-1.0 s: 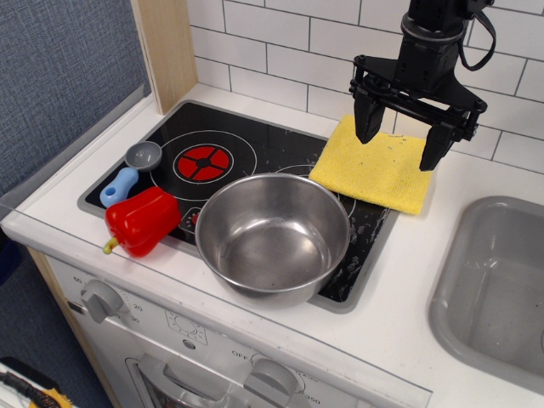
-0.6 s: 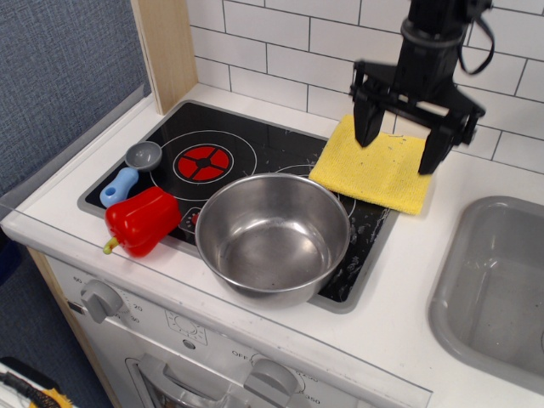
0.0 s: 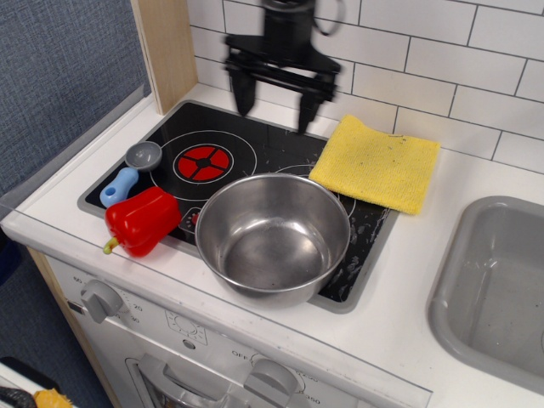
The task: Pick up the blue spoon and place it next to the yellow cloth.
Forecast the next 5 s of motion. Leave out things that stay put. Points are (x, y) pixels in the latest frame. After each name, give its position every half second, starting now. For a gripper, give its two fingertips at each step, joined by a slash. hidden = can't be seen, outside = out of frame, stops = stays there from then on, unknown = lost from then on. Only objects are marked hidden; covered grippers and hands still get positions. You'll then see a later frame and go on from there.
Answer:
blue-handled gray spoon: (132, 173) (132, 173) (132, 173) (131, 173) (127, 171) (117, 158) (198, 96) (239, 115) (280, 133) (277, 143) (276, 145)
black gripper: (243, 115)/(302, 133) (128, 157)/(182, 175) (92, 173)/(144, 193) (90, 190)/(140, 201) (95, 201)/(133, 205) (92, 183)/(123, 193) (173, 116)/(205, 125) (216, 136)/(246, 145) (259, 156)/(286, 164) (249, 163)/(298, 177) (240, 125)/(296, 142)

